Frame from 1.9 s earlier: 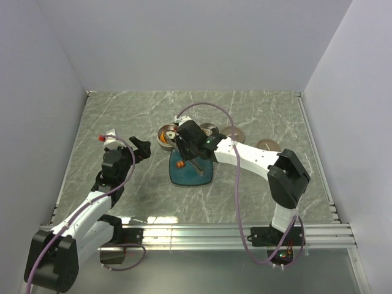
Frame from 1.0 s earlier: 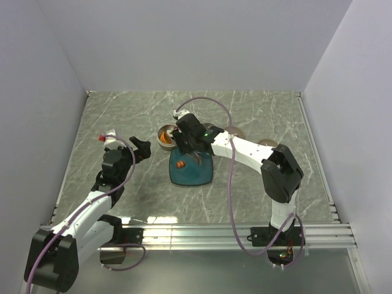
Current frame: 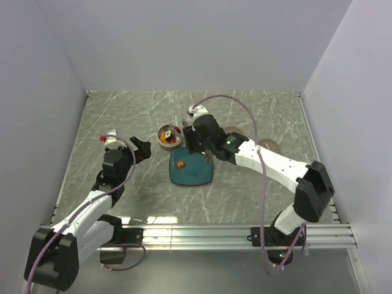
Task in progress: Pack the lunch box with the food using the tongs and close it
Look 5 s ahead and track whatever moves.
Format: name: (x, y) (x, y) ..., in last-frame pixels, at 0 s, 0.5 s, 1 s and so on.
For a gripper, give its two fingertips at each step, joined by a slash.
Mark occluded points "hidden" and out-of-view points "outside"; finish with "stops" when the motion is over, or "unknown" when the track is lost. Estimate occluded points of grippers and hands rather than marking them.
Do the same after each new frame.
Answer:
metal tongs: (190, 141) (201, 171) (197, 175) (195, 179) (195, 180) (200, 172) (217, 150) (219, 148) (217, 148) (213, 145) (209, 152)
small orange-red food piece: (180, 164) (180, 164) (180, 164) (180, 164) (183, 163) (188, 153) (208, 127) (210, 128) (208, 133) stops
robot's right gripper: (187, 145)/(197, 141) (196, 174)/(206, 169) (193, 176)/(203, 172) (191, 184)/(201, 180) (193, 183)/(198, 180) (196, 177)/(202, 174) (214, 150)/(221, 149) (216, 149)/(222, 148) (212, 149)/(222, 147) (212, 145)/(223, 143) (202, 154)/(212, 151)

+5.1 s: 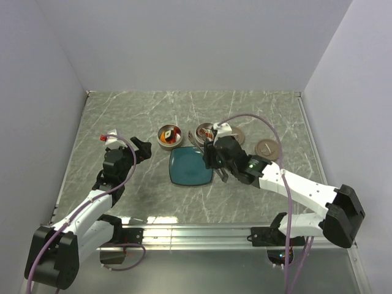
metal tongs: (209, 154) (226, 173) (233, 186) (230, 189) (229, 186) stops
robot's right gripper: (204, 157)/(215, 154) (224, 175)/(235, 175) (227, 187)/(238, 186) (225, 191)/(237, 190) (223, 188)/(237, 187) (220, 184)/(239, 183) (220, 165)/(240, 164) (222, 135)/(240, 137) (222, 133)/(237, 138) (225, 133)/(237, 137) (228, 133)/(235, 136)

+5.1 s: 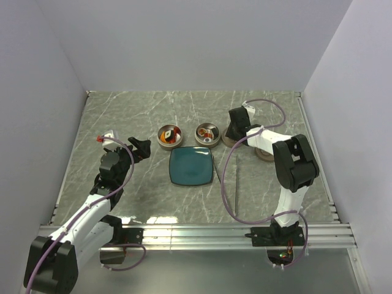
round brown lid: (234, 137) (238, 138) (239, 141) (230, 132) (193, 126) (172, 128) (169, 132) stops
robot's right gripper: (230, 134)/(235, 136) (235, 135)/(235, 136) (235, 139)/(236, 139) (231, 131)/(231, 131) (187, 125)/(188, 125) (170, 131)/(170, 131) (166, 133)/(167, 132) (164, 134)/(164, 134) (168, 135)/(169, 135) (168, 135)/(169, 135) (168, 138)/(175, 136)

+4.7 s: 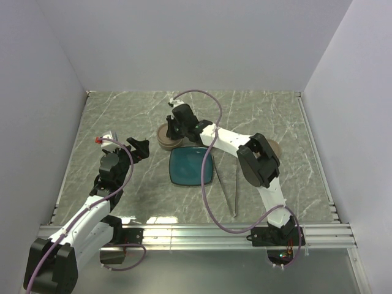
round brown lid: (268, 150) (268, 150) (268, 150) (268, 150) hidden (268, 150) (268, 150) (269, 152) (264, 154) (244, 140) (218, 130)
robot's right gripper: (169, 135)/(169, 135) (168, 140)/(178, 137) (185, 132)/(199, 128) (224, 145)/(240, 145) (247, 151)/(263, 154) (258, 144)/(273, 148) (262, 148)/(275, 151) (266, 150)/(269, 151) (263, 150)/(264, 150) (249, 139)/(250, 139) (216, 123)/(216, 123)

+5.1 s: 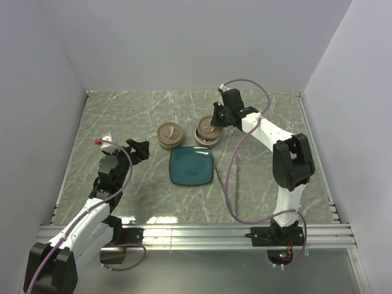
robot's right gripper: (212, 124)/(212, 124) (207, 126)/(208, 126) (209, 126)/(209, 126) (211, 128)/(211, 128) (210, 130)/(211, 130) (209, 129)/(209, 129) (204, 131)/(210, 130) (210, 123)/(221, 122) (239, 147)/(251, 147) (255, 142)/(268, 145) (253, 144)/(267, 147)

